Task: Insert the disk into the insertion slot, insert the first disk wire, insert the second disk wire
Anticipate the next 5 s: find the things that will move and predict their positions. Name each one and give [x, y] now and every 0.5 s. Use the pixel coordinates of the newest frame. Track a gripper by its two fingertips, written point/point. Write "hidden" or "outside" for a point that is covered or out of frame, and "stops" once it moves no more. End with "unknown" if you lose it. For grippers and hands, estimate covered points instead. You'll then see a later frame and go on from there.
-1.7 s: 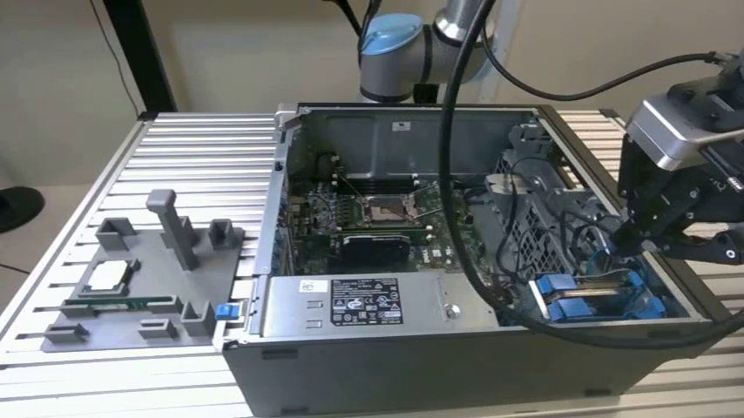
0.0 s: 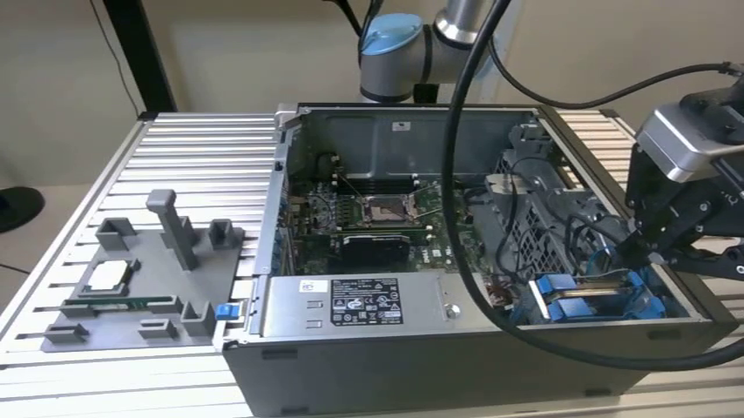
gripper: [629, 256]/[629, 256] [629, 256]/[629, 256] [622, 257]/[622, 257] [618, 258]/[618, 258] [618, 262]/[618, 262] [616, 267]/[616, 267] [615, 268]/[615, 268] [613, 267]/[613, 267] [618, 266]/[618, 266] [619, 266]/[619, 266] [626, 265]/[626, 265]

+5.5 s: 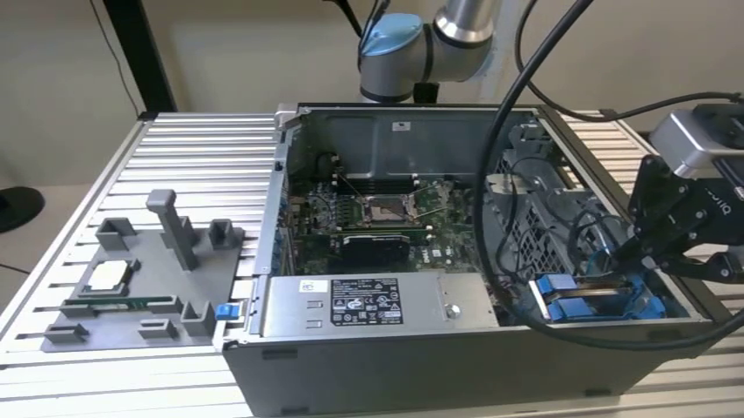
gripper: [623, 261]/[623, 261] [619, 262]/[619, 262] [618, 265]/[618, 265] [617, 265]/[617, 265] [615, 266]/[615, 266] [614, 267]/[614, 267] [614, 268]/[614, 268] [613, 269]/[613, 269] [612, 270]/[612, 270] [609, 274]/[609, 274] [607, 276]/[607, 276]

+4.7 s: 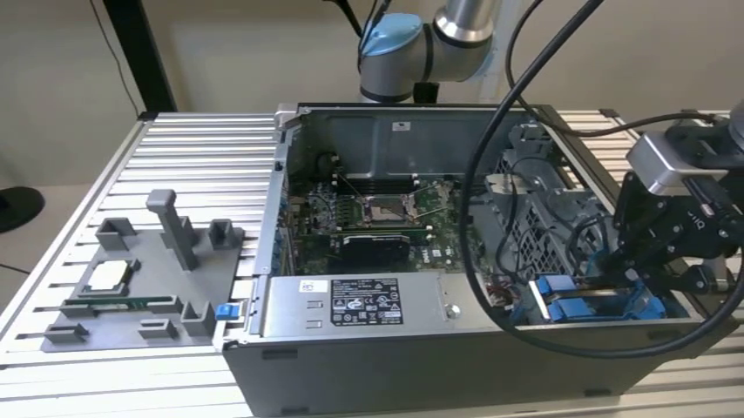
gripper: [608, 275]/[608, 275] [598, 235]/[635, 309] [603, 226]/[642, 301] [608, 219]/[648, 294] [610, 216]/[651, 291] [611, 215]/[652, 290] [611, 215]/[652, 290] [611, 214]/[652, 289] [614, 210]/[656, 286] [616, 206]/[659, 282] [620, 201]/[664, 277]

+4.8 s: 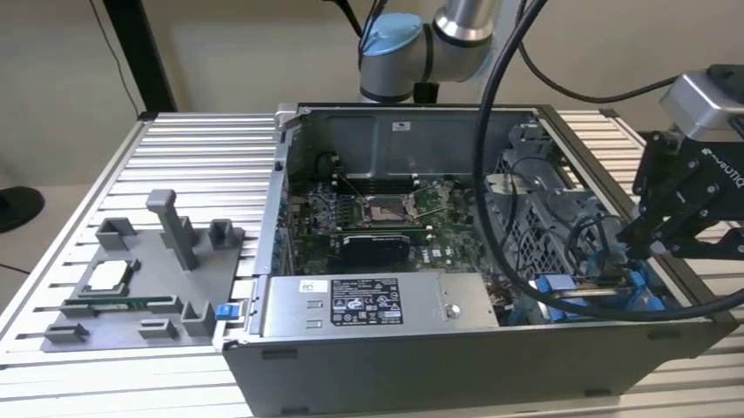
gripper: [618, 203]/[662, 279] [621, 200]/[666, 276] [621, 200]/[666, 276] [624, 200]/[669, 276] [629, 199]/[675, 274] [636, 198]/[683, 273] [641, 198]/[689, 273] [643, 198]/[691, 273] stops

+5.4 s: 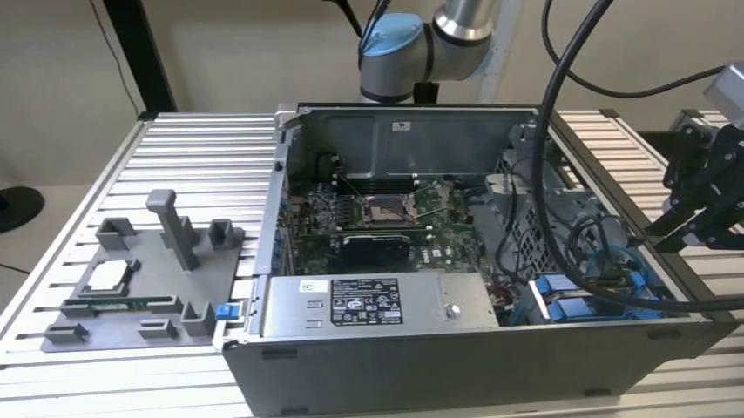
gripper: [647, 197]/[696, 271] [640, 195]/[686, 267] [633, 194]/[677, 264] [631, 195]/[674, 265] [630, 195]/[672, 265] [629, 196]/[670, 266] [628, 198]/[669, 268] stops

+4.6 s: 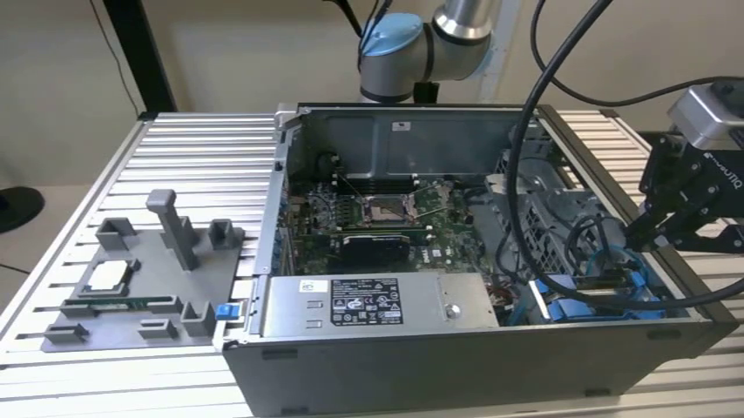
gripper: [625, 200]/[665, 270] [625, 200]/[665, 270] [625, 200]/[665, 270] [634, 239]/[634, 239] [634, 239]/[634, 239] [634, 239]/[634, 239] [625, 200]/[664, 270] [624, 198]/[662, 268] [624, 197]/[661, 267] [633, 237]/[633, 237] [633, 237]/[633, 237]

